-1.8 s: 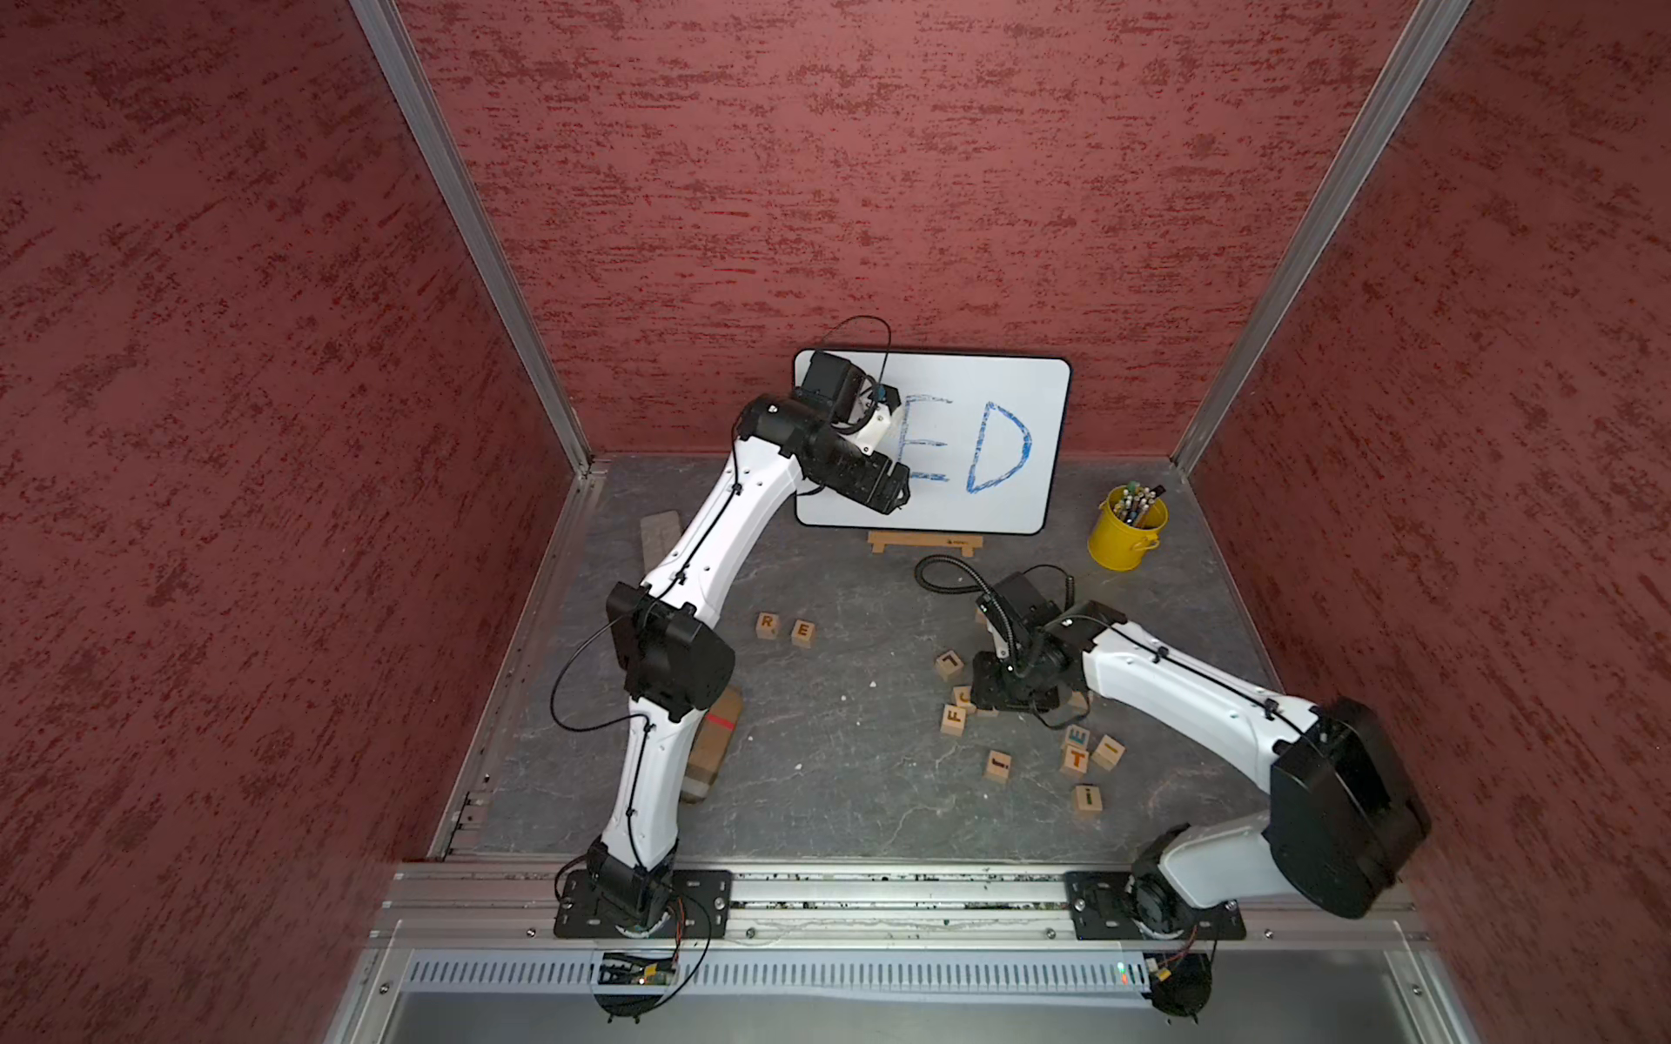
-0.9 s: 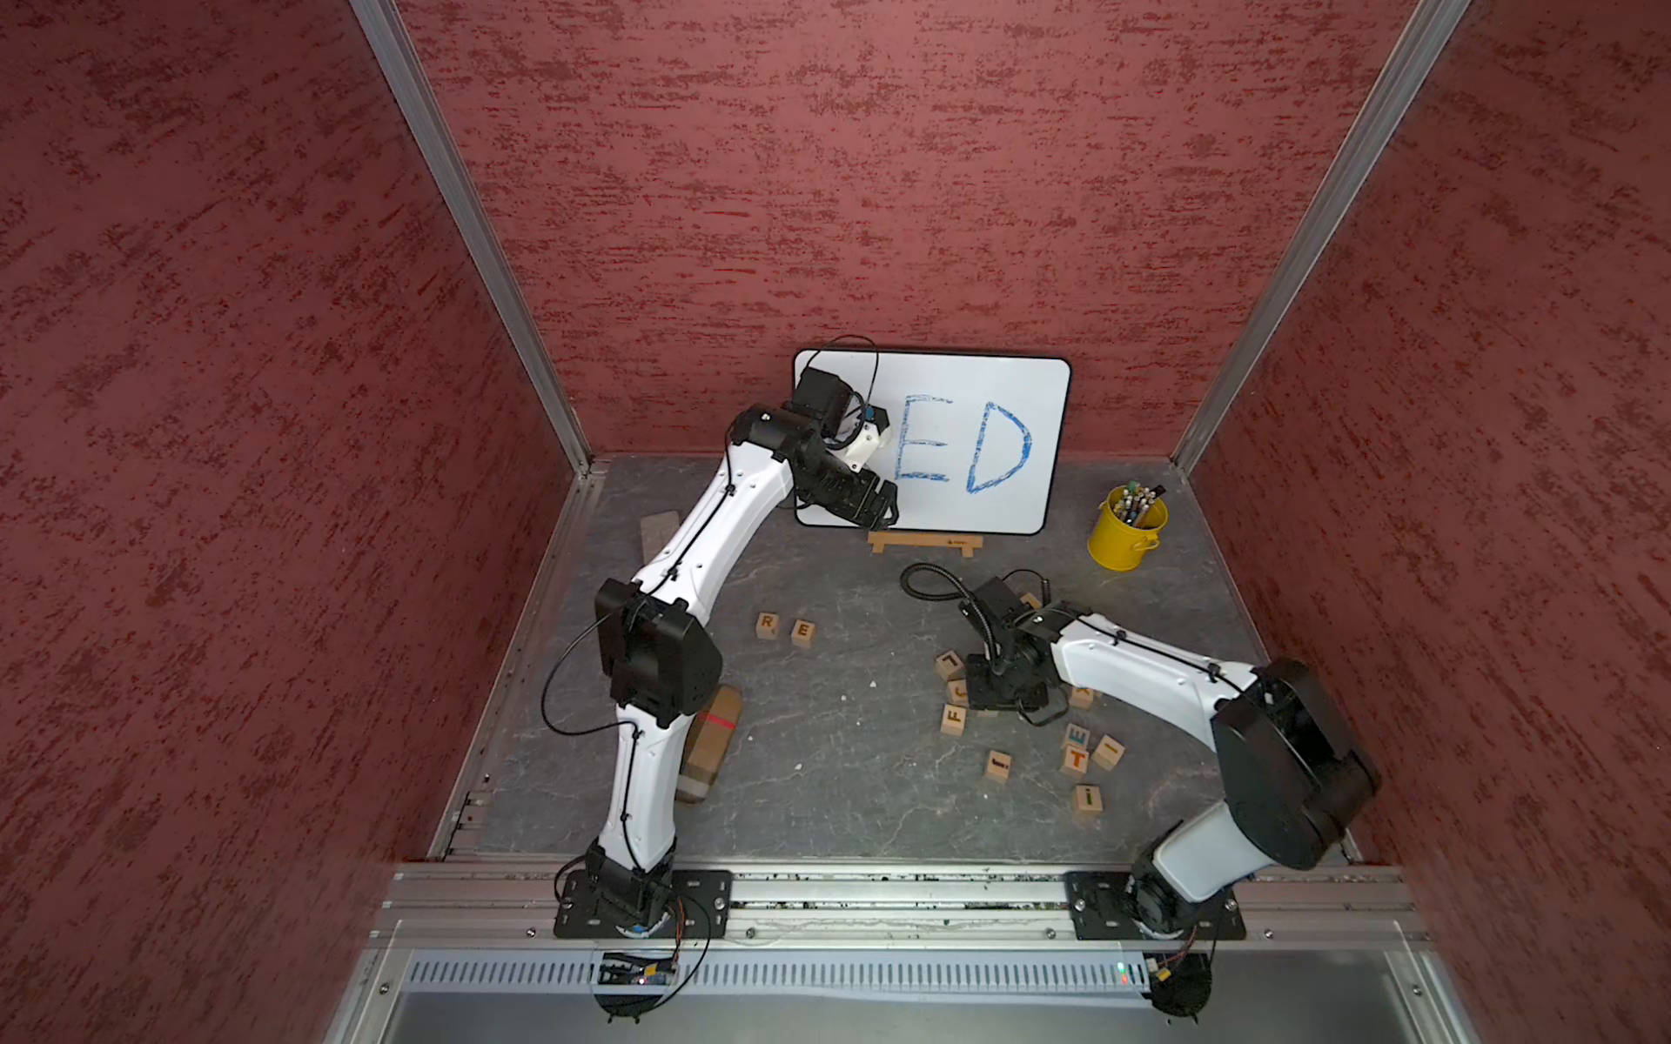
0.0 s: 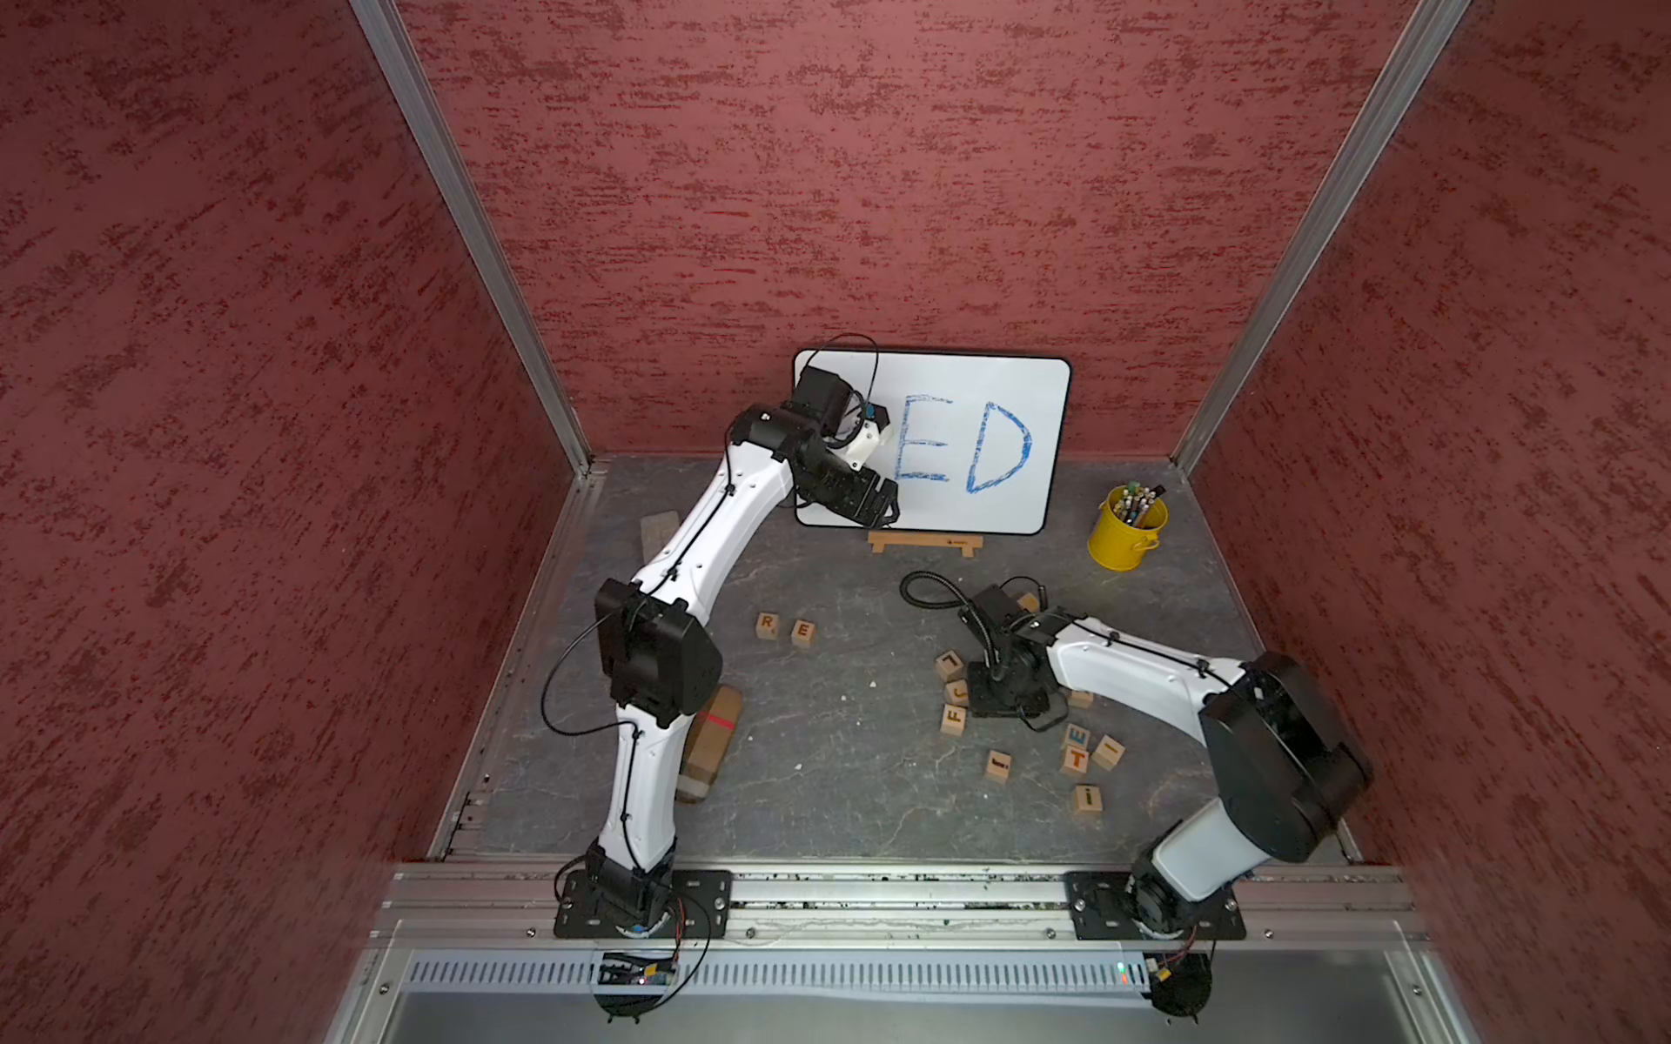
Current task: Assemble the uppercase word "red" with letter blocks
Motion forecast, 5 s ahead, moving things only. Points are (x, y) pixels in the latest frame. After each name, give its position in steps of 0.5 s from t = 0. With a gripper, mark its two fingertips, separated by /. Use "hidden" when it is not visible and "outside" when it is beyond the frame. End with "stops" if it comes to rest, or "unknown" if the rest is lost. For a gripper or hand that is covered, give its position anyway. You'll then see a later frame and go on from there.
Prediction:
robot's left gripper: (848, 496)/(896, 517) (847, 496)/(894, 516) (791, 473)/(841, 485) (707, 457)/(762, 461) (709, 471)/(763, 474) (714, 458)/(771, 467) (767, 456)/(817, 489) (853, 595)/(891, 634) (864, 611)/(896, 645) (864, 621)/(889, 649) (858, 629)/(883, 656)
robot's right gripper: (974, 709)/(1003, 709) (975, 704)/(995, 703) (939, 627)/(959, 626) (880, 636)/(898, 632) (856, 646)/(873, 640) (850, 646)/(875, 638) (888, 599)/(917, 594) (1042, 595)/(1074, 601) stops

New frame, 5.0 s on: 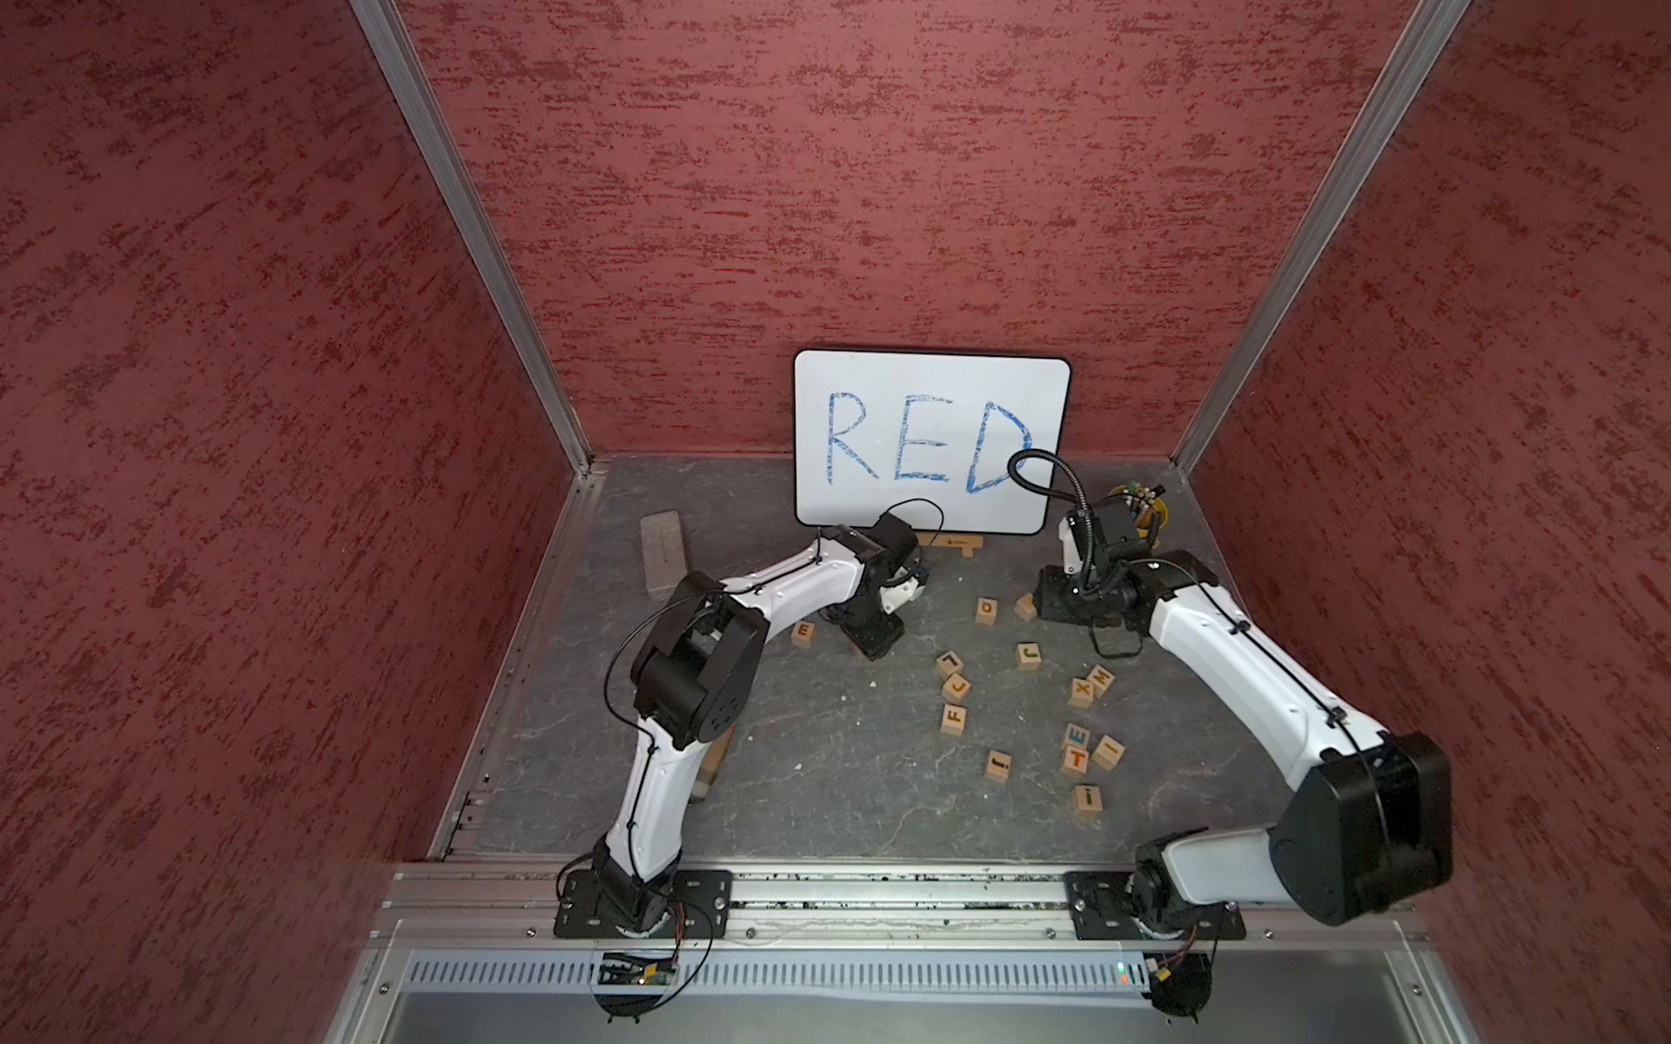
robot's left gripper: (859, 630)/(882, 655) (857, 636)/(870, 648) (842, 621)/(876, 657) (858, 611)/(856, 657) (869, 627)/(857, 673) (869, 633)/(853, 674) (863, 638)/(854, 661) (851, 642)/(852, 659) (828, 640)/(849, 667) (868, 610)/(880, 655) (836, 600)/(817, 642)

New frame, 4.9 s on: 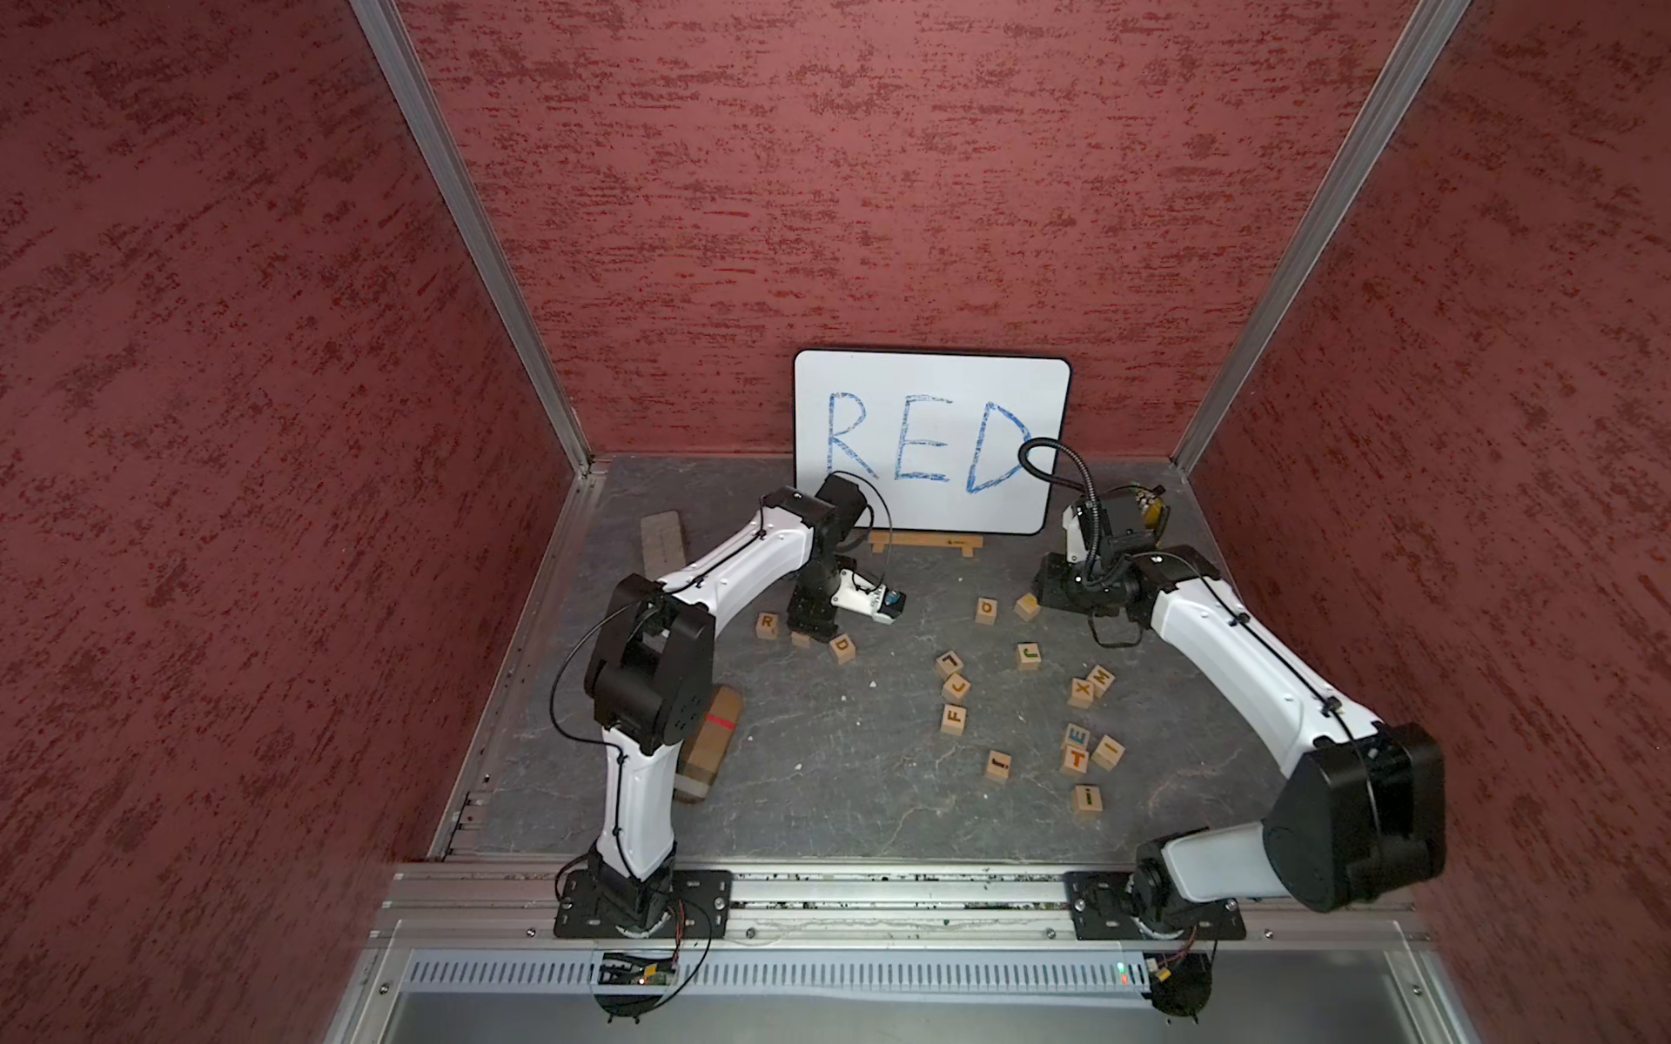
robot's left gripper: (840, 597)/(825, 641) (856, 618)/(828, 655) (854, 636)/(827, 666) (849, 640)/(837, 653) (845, 639)/(835, 654) (836, 631)/(831, 648) (835, 628)/(826, 662) (847, 572)/(847, 623) (759, 566)/(799, 610) (698, 608)/(753, 629) (687, 606)/(745, 624)
robot's right gripper: (1033, 585)/(1060, 591) (1036, 584)/(1062, 590) (1036, 586)/(1063, 592) (1037, 587)/(1064, 593) (1037, 587)/(1063, 592) (1036, 588)/(1062, 593) (1035, 589)/(1062, 595) (1034, 588)/(1060, 593) (1010, 579)/(1046, 588) (914, 597)/(943, 596) (873, 633)/(895, 630)

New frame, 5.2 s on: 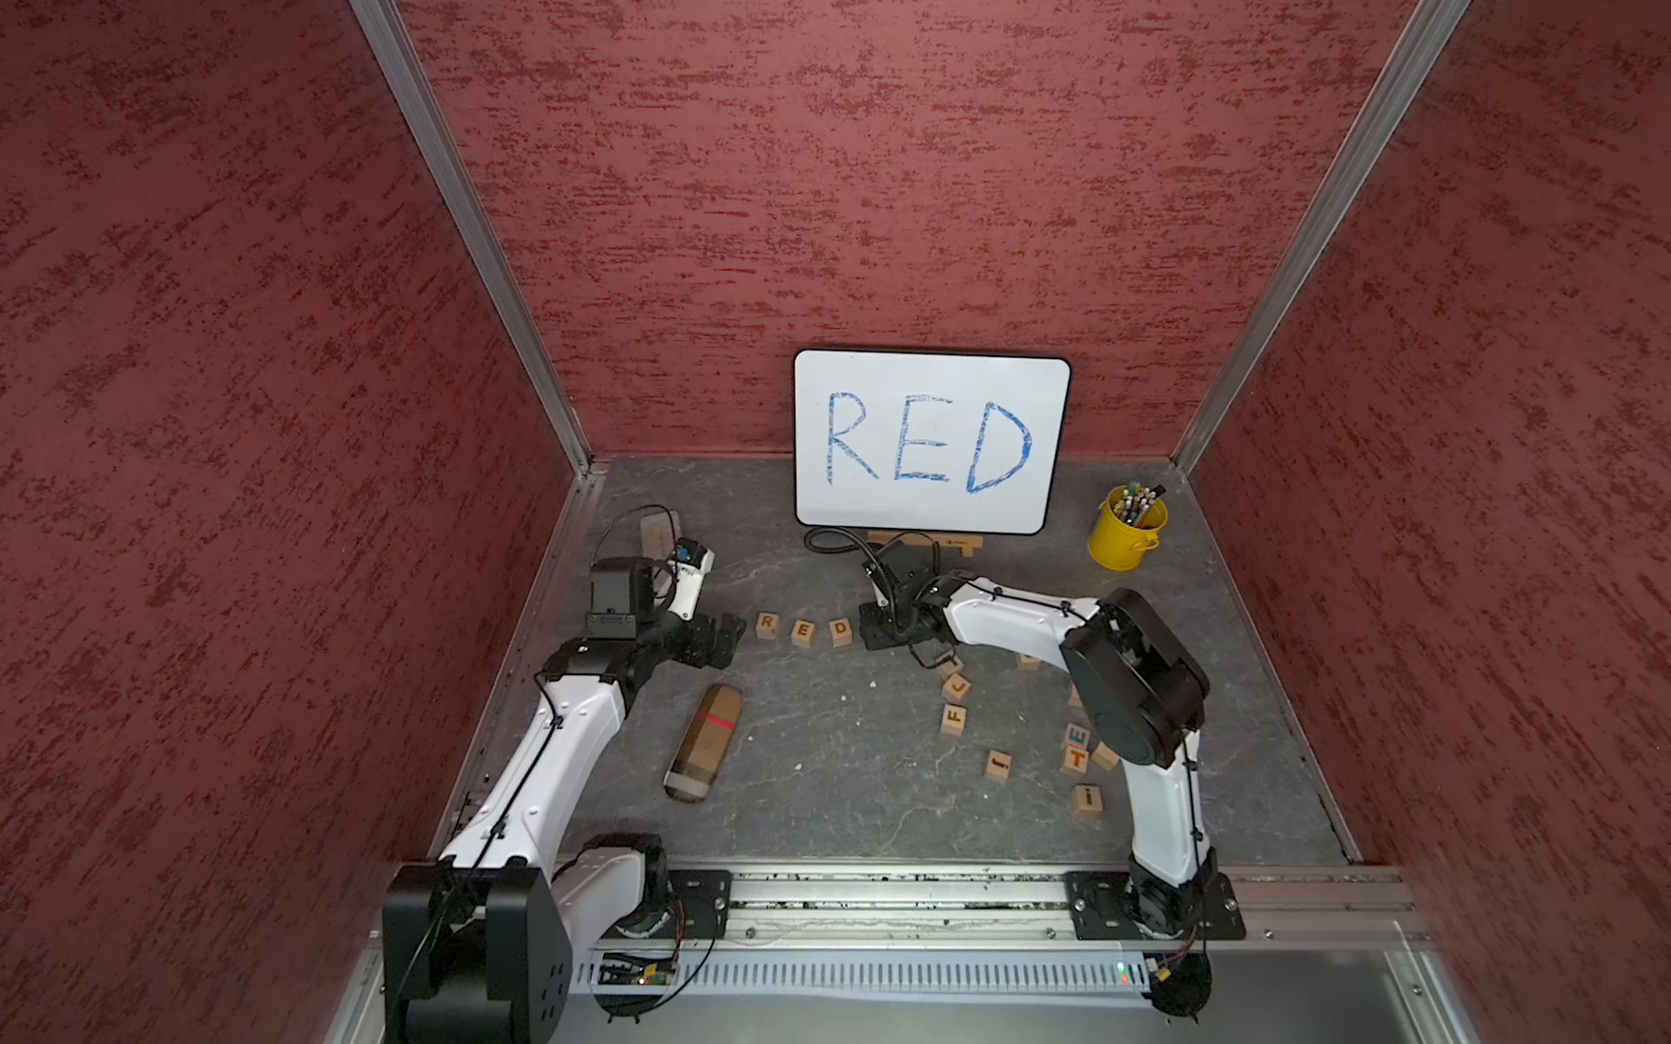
robot's left gripper: (684, 607)/(743, 625) (684, 608)/(743, 625) (684, 608)/(743, 626) (686, 614)/(745, 627) (705, 632)/(760, 648) (697, 623)/(753, 641) (667, 598)/(726, 603) (669, 577)/(727, 582) stops
robot's right gripper: (864, 631)/(886, 628) (854, 637)/(876, 633) (851, 645)/(875, 639) (880, 603)/(923, 598) (975, 553)/(1040, 557) (1036, 569)/(1107, 577) (1062, 594)/(1133, 607) (1114, 606)/(1184, 630) (1120, 611)/(1188, 633) (1105, 586)/(1170, 602) (1108, 580)/(1173, 597)

